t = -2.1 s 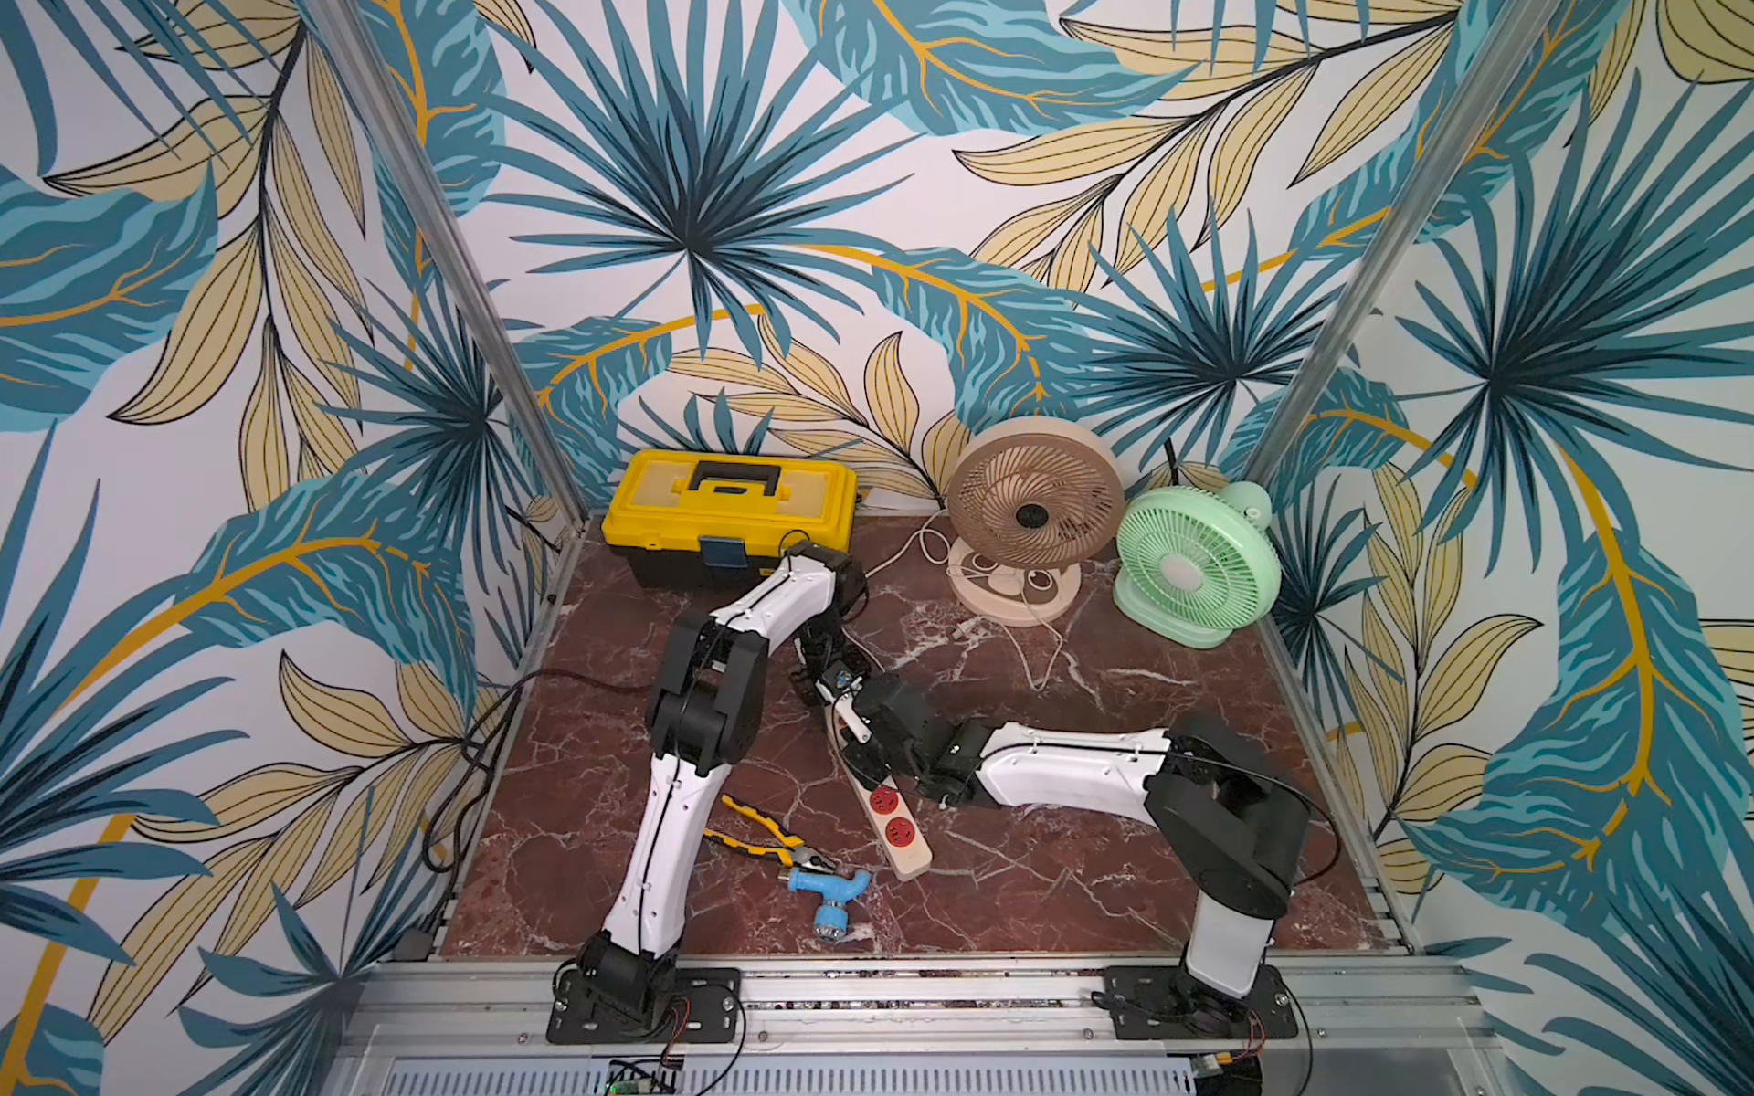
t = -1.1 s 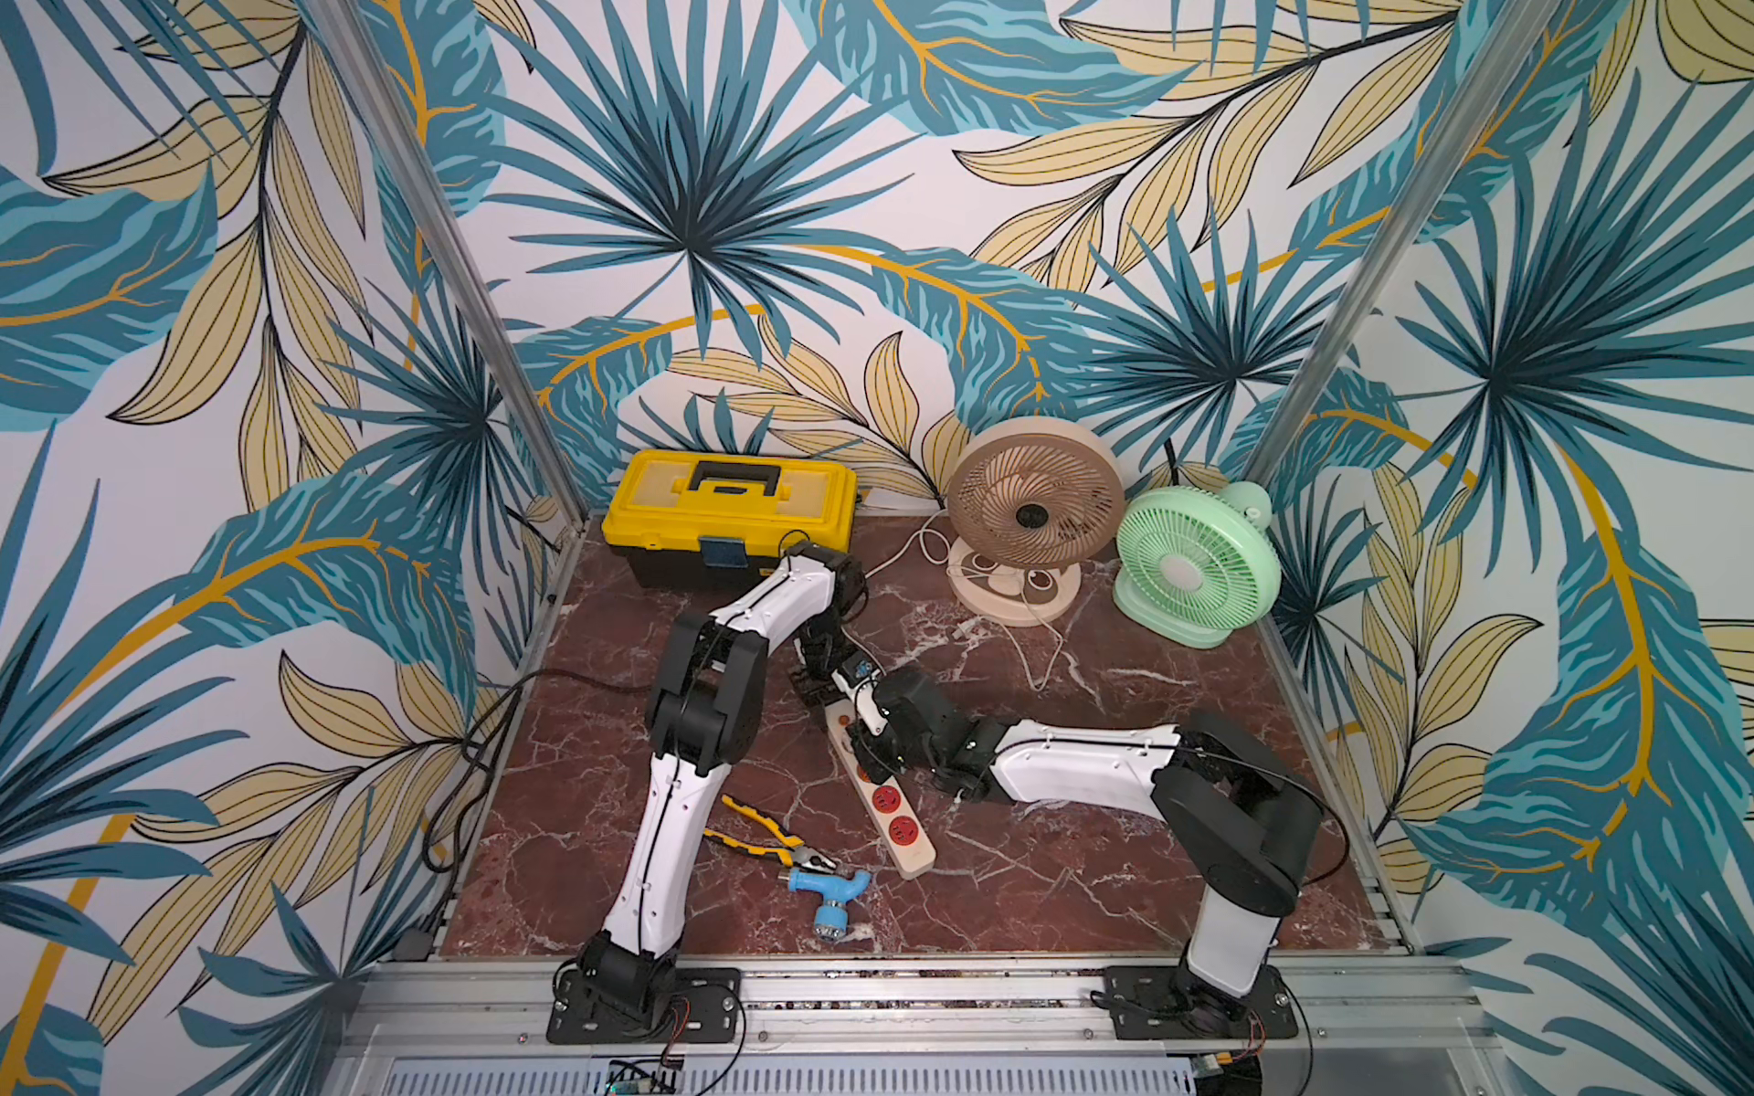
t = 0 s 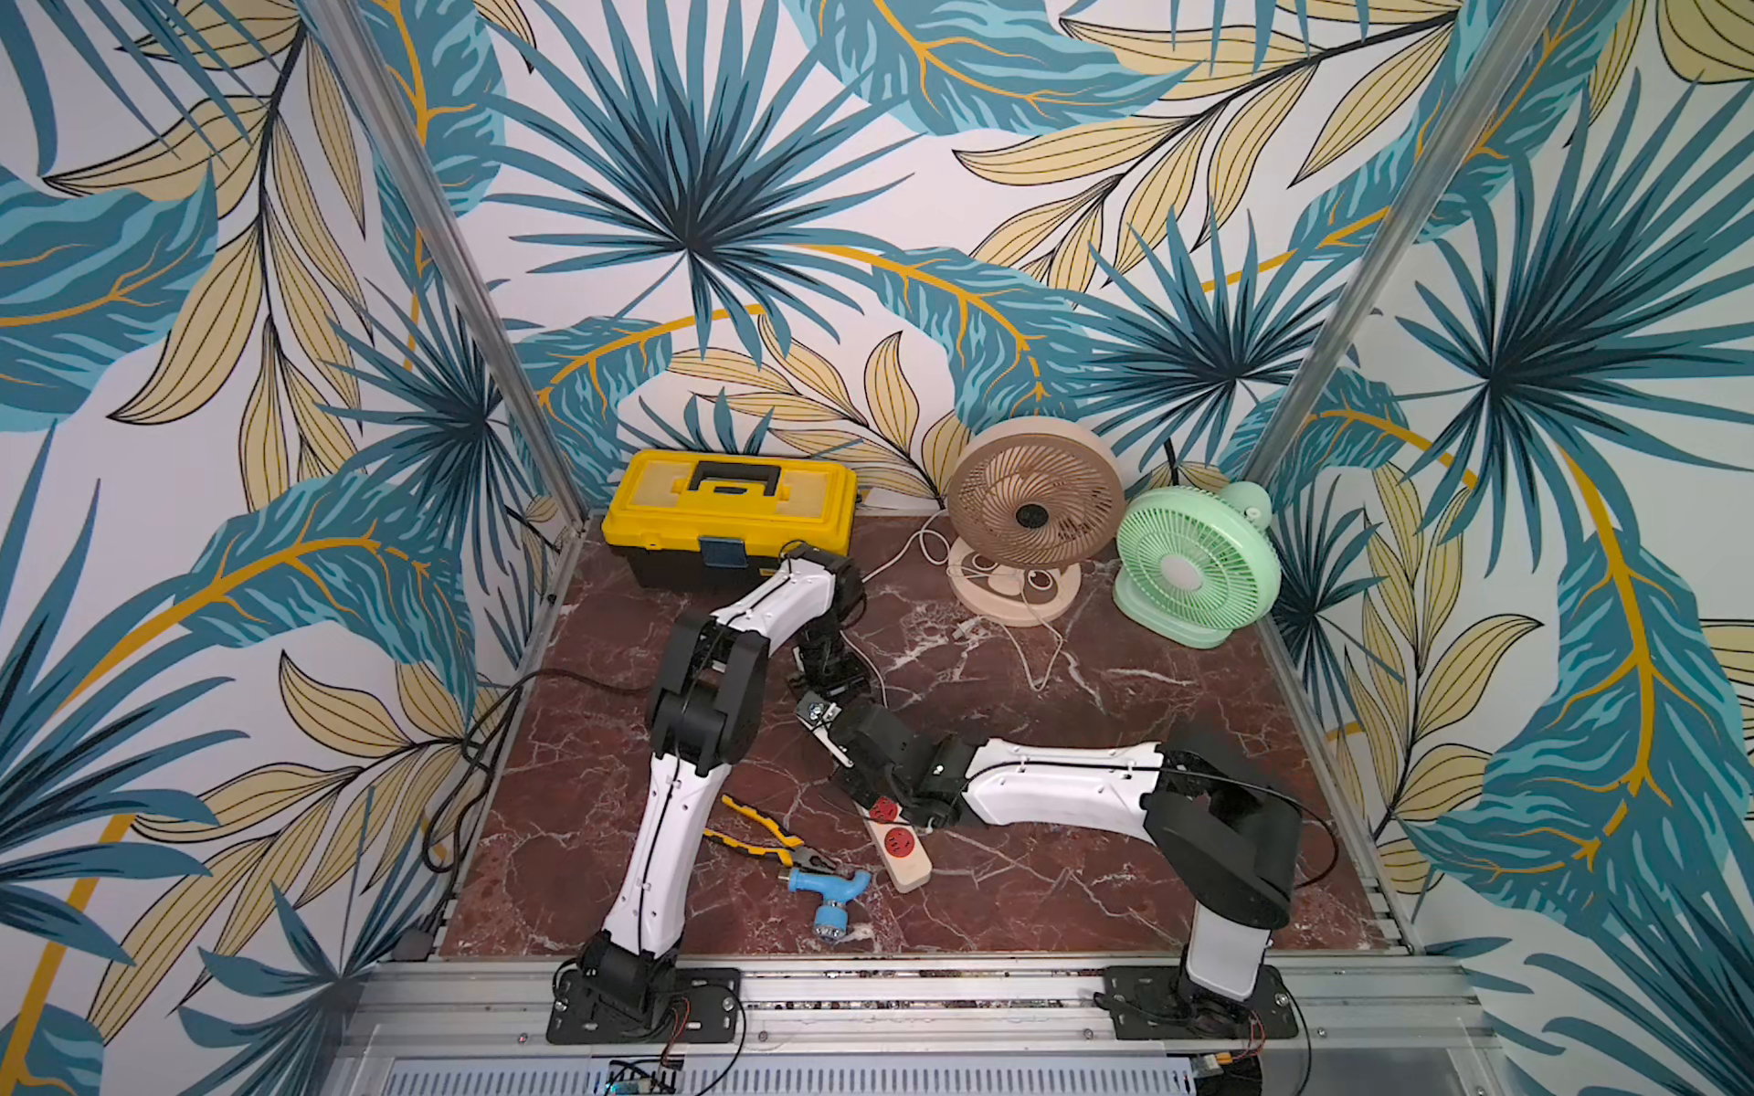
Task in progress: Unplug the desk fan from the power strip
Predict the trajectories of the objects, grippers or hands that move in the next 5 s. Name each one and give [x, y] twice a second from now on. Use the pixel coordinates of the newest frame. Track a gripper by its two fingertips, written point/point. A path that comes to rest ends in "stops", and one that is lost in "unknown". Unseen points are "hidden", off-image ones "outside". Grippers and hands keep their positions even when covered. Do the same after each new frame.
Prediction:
beige power strip with red sockets: [874, 797] [875, 796] [877, 795] [875, 798] [873, 802] [872, 801] [867, 794] [858, 785] [852, 779] stops
white fan plug: [852, 743] [855, 741] [857, 740] [856, 741] [853, 744] [865, 732] [886, 704] [905, 673] [901, 647] [881, 624] [862, 602]
robot's left gripper: [826, 740]/[855, 728] [824, 744]/[853, 732] [826, 742]/[855, 730] [826, 742]/[855, 729] [826, 742]/[855, 730] [826, 742]/[855, 729] [827, 739]/[856, 724] [823, 723]/[852, 709] [810, 695]/[852, 687] [801, 658]/[867, 647] [768, 621]/[838, 601]
robot's right gripper: [839, 744]/[843, 739] [837, 747]/[841, 741] [853, 729]/[858, 726] [853, 729]/[858, 726] [818, 727]/[822, 722] [852, 711]/[857, 706] [899, 677]/[905, 673] [919, 659]/[925, 657] [904, 614]/[910, 613] [875, 583]/[880, 582] [868, 588]/[893, 584]

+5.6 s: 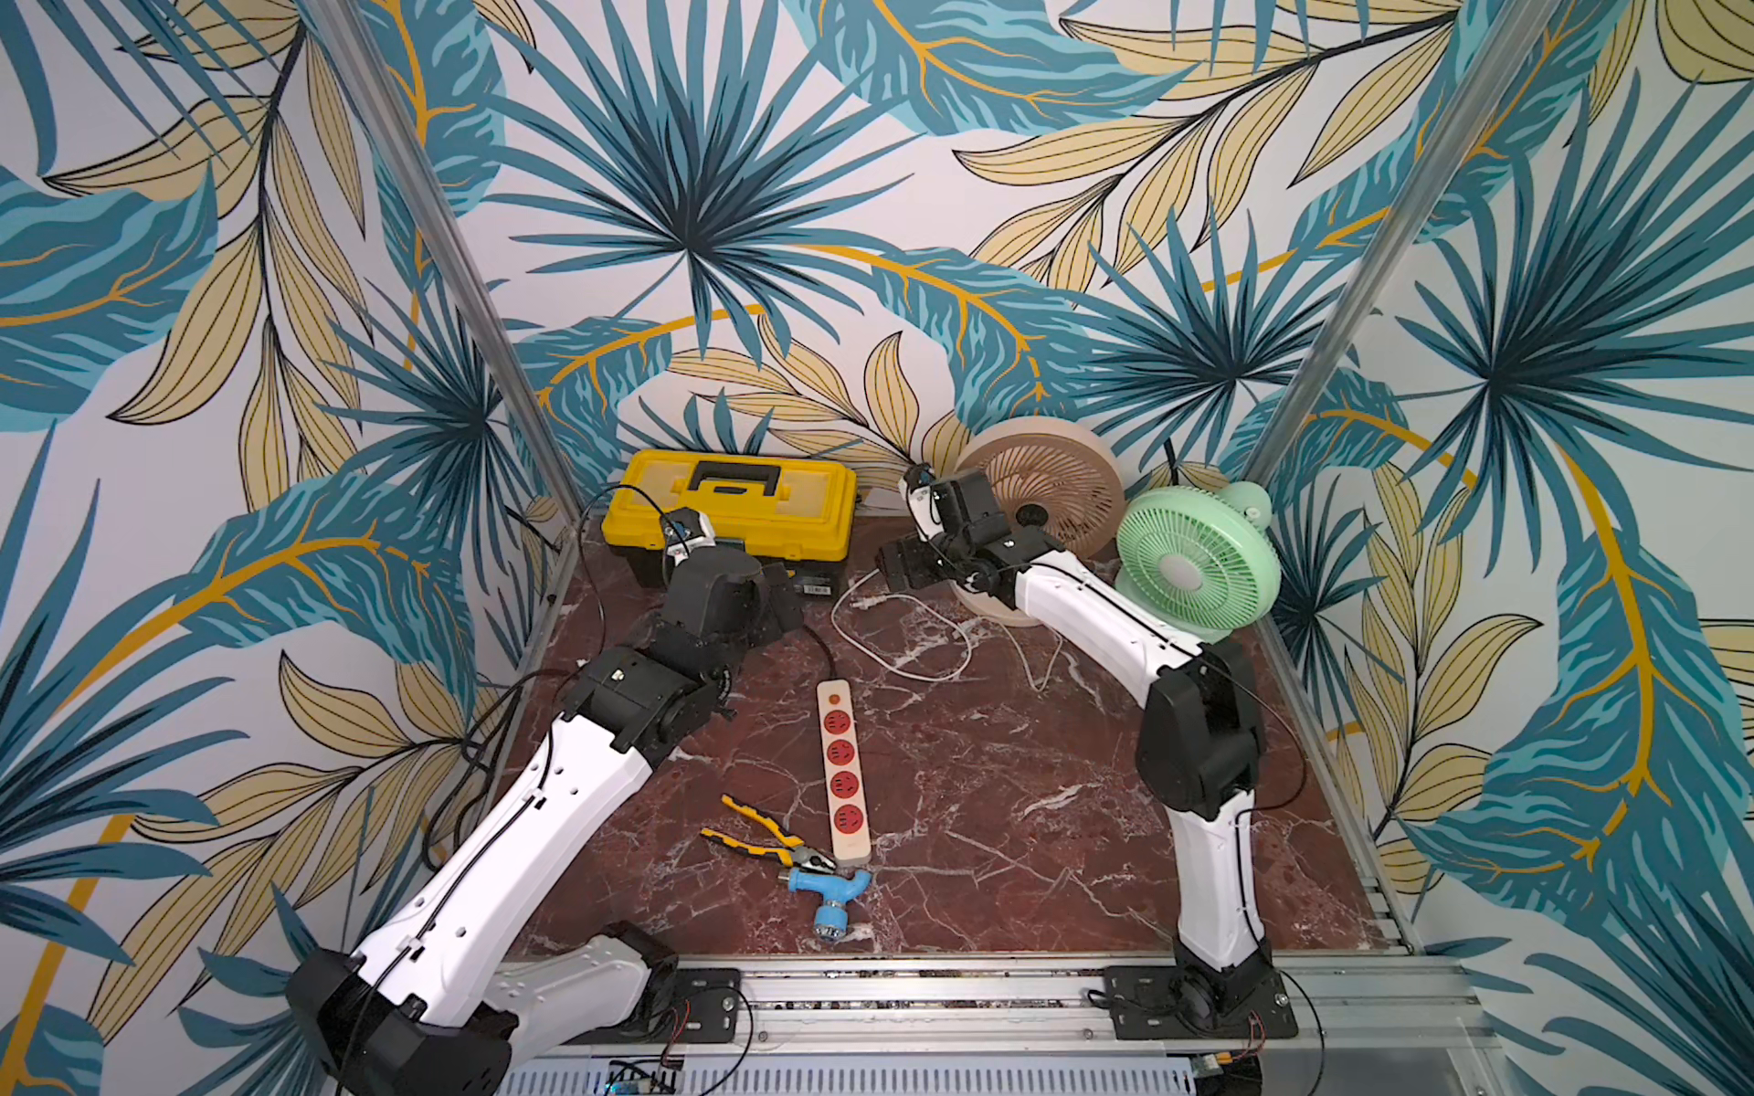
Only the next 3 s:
robot's left gripper: [701, 600]/[778, 574] [611, 650]/[684, 603] [609, 685]/[679, 647] [584, 685]/[648, 648] [613, 666]/[678, 643] [632, 652]/[700, 639] [646, 659]/[715, 652]
robot's right gripper: [880, 560]/[935, 540] [947, 584]/[1011, 558] [1087, 641]/[1163, 643] [1151, 669]/[1225, 686] [1117, 648]/[1189, 649] [1099, 646]/[1167, 644] [1117, 650]/[1185, 660]

